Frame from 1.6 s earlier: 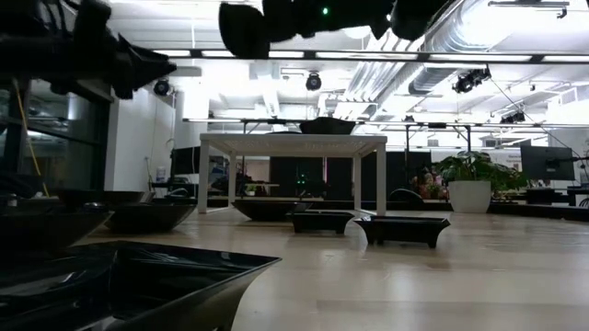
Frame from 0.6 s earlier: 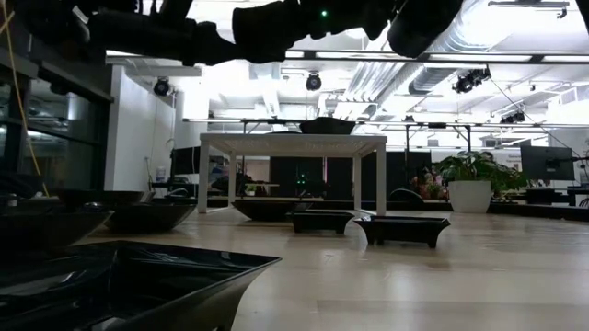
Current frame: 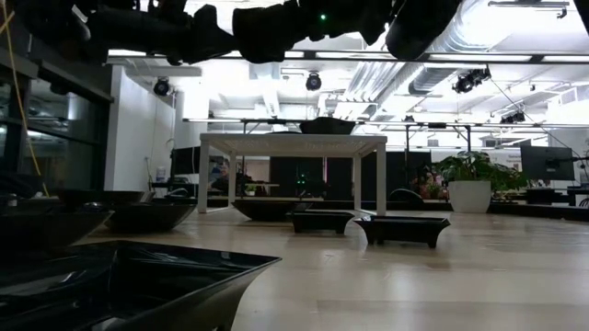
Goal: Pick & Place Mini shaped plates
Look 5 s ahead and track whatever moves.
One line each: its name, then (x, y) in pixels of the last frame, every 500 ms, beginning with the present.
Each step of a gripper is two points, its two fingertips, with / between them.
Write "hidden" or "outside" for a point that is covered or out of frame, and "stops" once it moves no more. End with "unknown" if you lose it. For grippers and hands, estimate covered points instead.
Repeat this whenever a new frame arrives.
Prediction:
small round black dish: (259, 35) (257, 35) (256, 36) (257, 35) (258, 33) (260, 31) (260, 60) (272, 83) (274, 89) (262, 93) (265, 101)
robot's left gripper: (232, 50)/(243, 45) (236, 44)/(244, 40) (239, 43)/(242, 40) (239, 43)/(241, 42) (239, 43)/(239, 43) (242, 43)/(242, 43) (252, 61)/(252, 61) (260, 87)/(260, 87) (263, 97)/(263, 97) (248, 93)/(248, 93) (263, 103)/(263, 103)
robot's right gripper: (279, 20)/(279, 20) (275, 20)/(275, 20) (276, 23)/(276, 23) (275, 22)/(275, 22) (272, 20)/(272, 20) (284, 18)/(301, 10) (354, 20)/(370, 7) (391, 17)/(410, 7) (396, 32)/(415, 24) stops

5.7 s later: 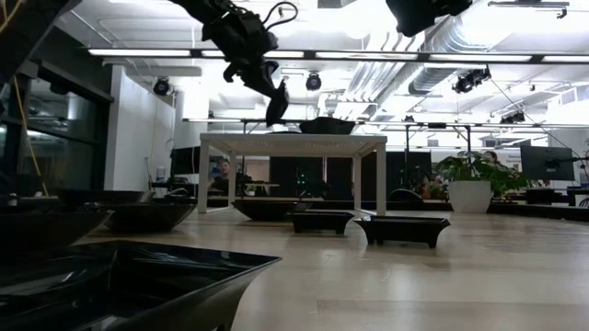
small round black dish: (277, 103) (277, 114) (284, 129) hidden hidden hidden hidden hidden hidden hidden hidden
robot's left gripper: (277, 101)/(277, 101) (277, 111)/(277, 111) (277, 112)/(276, 112) (277, 112)/(275, 113) (263, 113)/(261, 113) (237, 101)/(235, 100) (215, 102)/(212, 101) (242, 136)/(237, 139) (247, 188)/(239, 193) (257, 192)/(239, 206) (255, 204)/(237, 217)

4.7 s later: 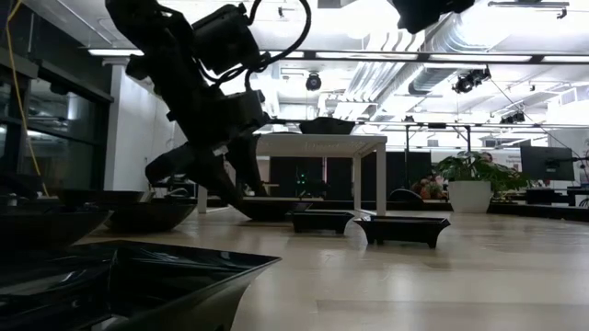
oval black dish: (270, 210) (270, 210) (270, 210) (270, 210) (266, 208) (264, 209) (261, 200) (259, 179) (255, 111) (255, 60) (270, 79)
robot's left gripper: (258, 191)/(240, 205) (256, 204)/(238, 217) (250, 208)/(241, 215) (248, 209)/(243, 213) (246, 210)/(244, 212) (242, 212)/(241, 212) (241, 200)/(241, 200) (235, 179)/(235, 179) (231, 107)/(231, 107) (235, 70)/(235, 70) (252, 80)/(252, 80)
robot's right gripper: (397, 25)/(416, 17) (398, 24)/(416, 16) (398, 24)/(416, 16) (398, 24)/(416, 16) (398, 24)/(416, 16) (398, 24)/(416, 16) (398, 24)/(416, 16) (398, 24)/(416, 16) (389, 16)/(406, 12) (382, 59)/(390, 64) (383, 70)/(392, 74)

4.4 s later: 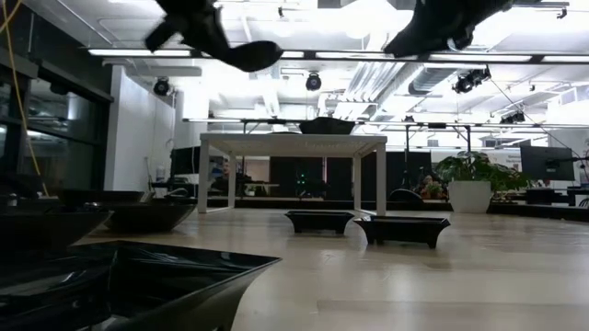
oval black dish: (252, 56) (267, 75) (282, 94) (293, 110) (291, 116) (290, 122) (288, 127) stops
robot's left gripper: (233, 64)/(233, 64) (247, 78)/(247, 78) (268, 93)/(268, 93) (276, 115)/(276, 115) (274, 126)/(274, 126) (274, 126)/(273, 127) (275, 125)/(273, 127) (274, 123)/(272, 128) stops
robot's right gripper: (384, 53)/(393, 56) (383, 70)/(391, 74) (383, 70)/(392, 75) (386, 75)/(394, 78) (387, 76)/(396, 80) (387, 76)/(395, 81) (387, 76)/(395, 81) (387, 76)/(395, 81) (388, 78)/(396, 83) stops

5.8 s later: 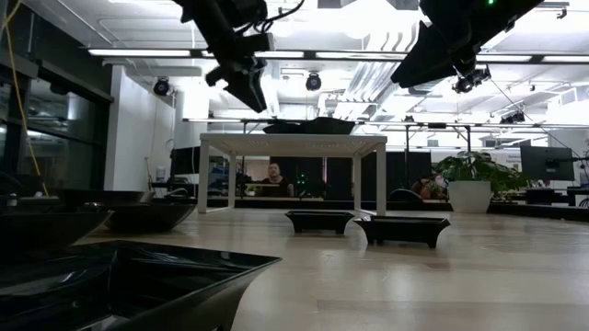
robot's left gripper: (264, 110)/(260, 112) (273, 107)/(269, 108) (280, 121)/(276, 121) (280, 130)/(276, 131) (254, 100)/(249, 99) (225, 91)/(216, 89) (165, 135)/(154, 135) (128, 166)/(117, 166) (122, 177)/(112, 177) (118, 193)/(108, 194) (122, 194)/(112, 196)

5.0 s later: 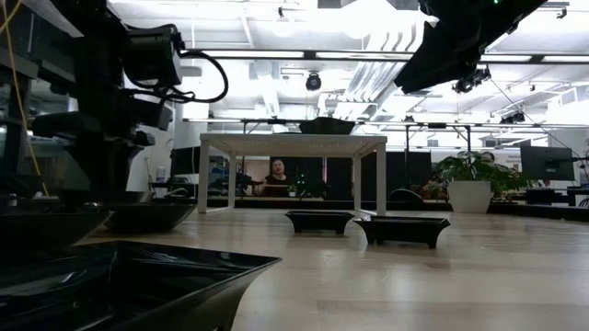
square black dish: (103, 202) (103, 202) (114, 195) (132, 181) (159, 130) (202, 64) (228, 30) (238, 31) (251, 32) (264, 28) (267, 25)
robot's left gripper: (122, 194)/(112, 196) (121, 194)/(117, 195) (121, 194)/(121, 194) (141, 166)/(141, 166) (171, 120)/(171, 120) (199, 48)/(199, 48) (207, 11)/(207, 11) (217, 22)/(217, 22) (227, 10)/(227, 10) (241, 18)/(241, 18) (247, 9)/(247, 9)
robot's right gripper: (394, 86)/(401, 92) (394, 86)/(401, 92) (394, 86)/(401, 92) (394, 85)/(401, 93) (387, 87)/(397, 93) (337, 68)/(354, 74) (321, 46)/(341, 55) (307, 16)/(324, 30) (294, 12)/(309, 31) (292, 15)/(308, 35) (293, 29)/(309, 49)

